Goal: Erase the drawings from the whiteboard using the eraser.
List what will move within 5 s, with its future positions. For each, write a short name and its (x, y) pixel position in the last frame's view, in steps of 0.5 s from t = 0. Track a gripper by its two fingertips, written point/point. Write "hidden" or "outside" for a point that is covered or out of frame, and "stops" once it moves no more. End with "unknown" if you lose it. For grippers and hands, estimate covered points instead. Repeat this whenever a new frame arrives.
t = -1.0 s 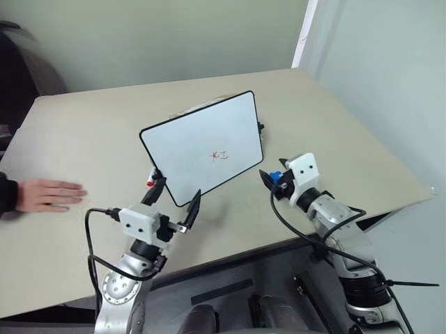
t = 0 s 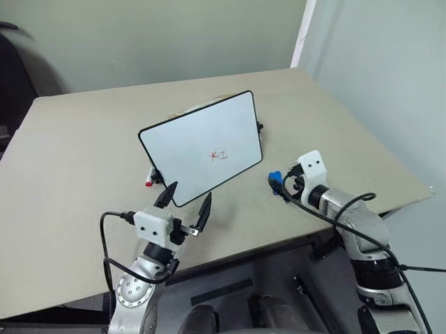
blue eraser: (278, 183) (278, 183) (278, 183) (277, 184) (250, 152) (230, 146) (226, 168) (225, 150) (223, 159) (225, 158) (224, 152)
left gripper: (177, 182)/(210, 192) (177, 184)/(211, 195) (176, 182)/(210, 193) (175, 181)/(209, 192) (175, 180)/(210, 191) (174, 184)/(209, 194) (171, 185)/(206, 193) (170, 184)/(206, 193) (169, 185)/(204, 193) (164, 185)/(200, 194) (163, 184)/(199, 193)
right gripper: (268, 179)/(287, 173) (270, 179)/(285, 180) (266, 186)/(279, 177) (273, 185)/(280, 181) (247, 155)/(254, 149) (227, 149)/(234, 144) (223, 170)/(230, 166) (222, 153)/(229, 148) (220, 162)/(227, 157) (222, 160)/(229, 155) (221, 154)/(228, 150)

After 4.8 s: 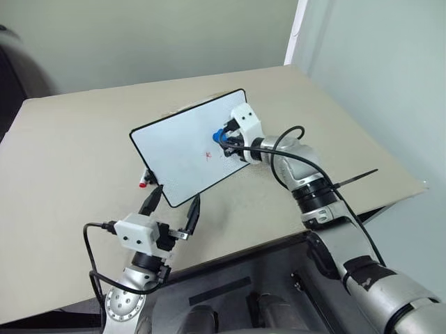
blue eraser: (224, 143) (224, 167) (224, 154) (228, 166) (223, 172) (221, 180) (216, 151) (218, 169) (218, 151) (219, 163) (238, 157)
left gripper: (163, 184)/(199, 193) (163, 183)/(199, 192) (162, 181)/(198, 190) (161, 180)/(198, 189) (161, 179)/(198, 188) (161, 180)/(198, 188) (157, 180)/(195, 187) (158, 180)/(195, 189) (158, 178)/(195, 187) stops
right gripper: (221, 145)/(228, 141) (221, 168)/(228, 164) (221, 155)/(229, 151) (225, 167)/(232, 162) (220, 174)/(227, 169) (217, 182)/(225, 177) (213, 153)/(220, 148) (215, 170)/(222, 166) (216, 153)/(223, 148) (216, 164)/(223, 159) (235, 159)/(242, 155)

